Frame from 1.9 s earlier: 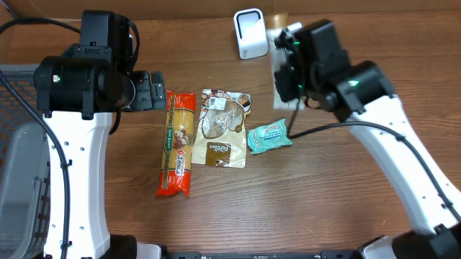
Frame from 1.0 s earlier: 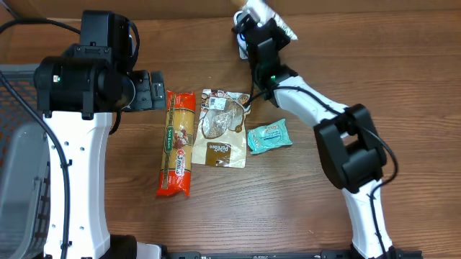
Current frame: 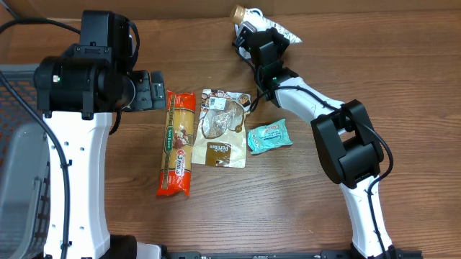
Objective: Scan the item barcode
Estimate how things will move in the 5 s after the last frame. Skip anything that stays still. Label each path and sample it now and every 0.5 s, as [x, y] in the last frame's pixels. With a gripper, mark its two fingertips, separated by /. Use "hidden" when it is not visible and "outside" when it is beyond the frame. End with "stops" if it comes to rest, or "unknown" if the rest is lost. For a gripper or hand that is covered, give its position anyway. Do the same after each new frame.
white tube with gold cap: [267, 26] [286, 49] [305, 71] [325, 94] [364, 122] [373, 127] [379, 129] stops
robot's right gripper: [275, 31]/[275, 31] [275, 34]/[275, 33] [282, 57]/[283, 57] [323, 103]/[323, 103] [361, 126]/[361, 126] [369, 123]/[383, 137] [338, 101]/[363, 116] [269, 127]/[296, 124] [244, 140]/[267, 128] [253, 146]/[268, 136] [257, 142]/[267, 135]

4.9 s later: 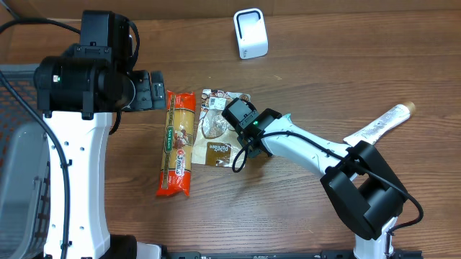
small teal packet: [272, 132] [274, 131] [276, 135] [262, 127] [254, 142] [266, 139] [273, 138] [274, 140] [274, 140] [274, 140] [278, 141]
robot's right gripper: [257, 142]/[267, 135] [258, 143]/[270, 136] [272, 146]/[273, 146] [252, 114]/[252, 114] [256, 140]/[256, 140] [263, 140]/[263, 140] [298, 136]/[306, 138] [300, 123]/[303, 123] [287, 134]/[287, 134] [290, 139]/[290, 139] [288, 142]/[288, 142]

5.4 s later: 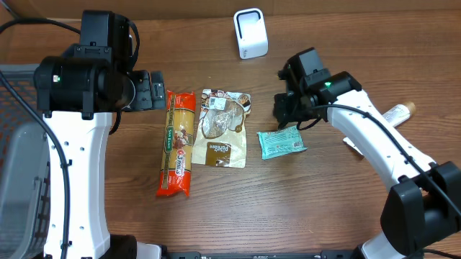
small teal packet: [282, 142] [282, 142] hidden hidden hidden [283, 130] [283, 130] [284, 130] [291, 127] [295, 124] [292, 121]
robot's right gripper: [274, 115]/[283, 114] [251, 132]/[262, 131] [262, 156]/[272, 154] [272, 129]/[281, 128] [270, 167]/[281, 165] [301, 146]/[311, 147] [304, 127]/[319, 133] [294, 133]/[305, 140] [302, 129]/[302, 129] [306, 123]/[318, 127] [301, 128]/[301, 128]

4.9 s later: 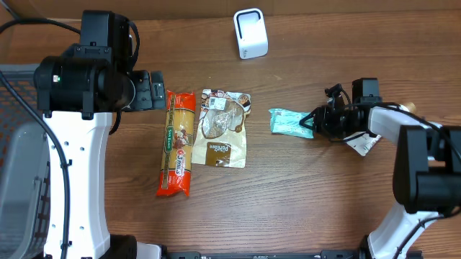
small teal packet: [292, 123] [291, 116] [289, 100] [284, 67] [273, 21] [270, 16] [259, 24] [259, 31] [294, 55] [347, 108] [347, 114]
robot's right gripper: [301, 125]/[307, 128] [300, 133]/[300, 133] [311, 111]/[311, 111] [301, 101]/[301, 101] [285, 17]/[285, 17] [274, 17]/[274, 17] [260, 23]/[260, 23] [261, 29]/[261, 29] [318, 58]/[318, 58] [359, 113]/[360, 113] [358, 102]/[379, 114]

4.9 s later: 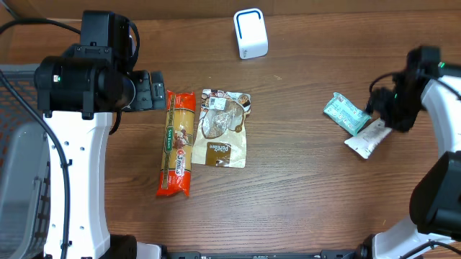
beige and brown food pouch: [222, 129] [222, 129] [222, 129] [221, 128] [219, 127] [230, 127] [241, 127] [257, 123] [277, 107] [297, 91] [307, 75]
robot's right gripper: [363, 112]/[384, 124] [277, 100]/[301, 104] [240, 123]/[260, 123] [228, 126]/[244, 129] [218, 127]/[224, 129] [227, 130]/[227, 130] [243, 126]/[243, 126] [261, 128]/[261, 128] [280, 112]/[280, 112] [302, 96]/[302, 96] [308, 80]/[308, 80]

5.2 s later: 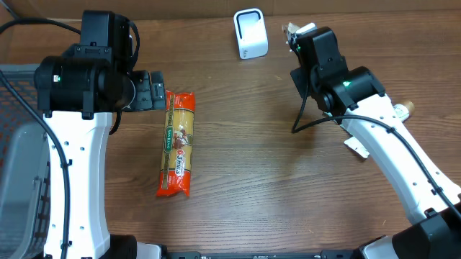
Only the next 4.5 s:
beige and brown food pouch: [308, 68] [294, 41] [280, 14] [275, 9] [272, 10] [269, 11] [297, 31] [321, 56] [340, 89] [359, 122]
robot's right gripper: [313, 66]/[313, 66] [301, 13]/[301, 13] outside [271, 5]/[271, 5] [270, 12]/[270, 12] [270, 13]/[270, 13] [284, 20]/[284, 20] [346, 62]/[346, 62] [361, 114]/[365, 116] [379, 96]/[399, 113]

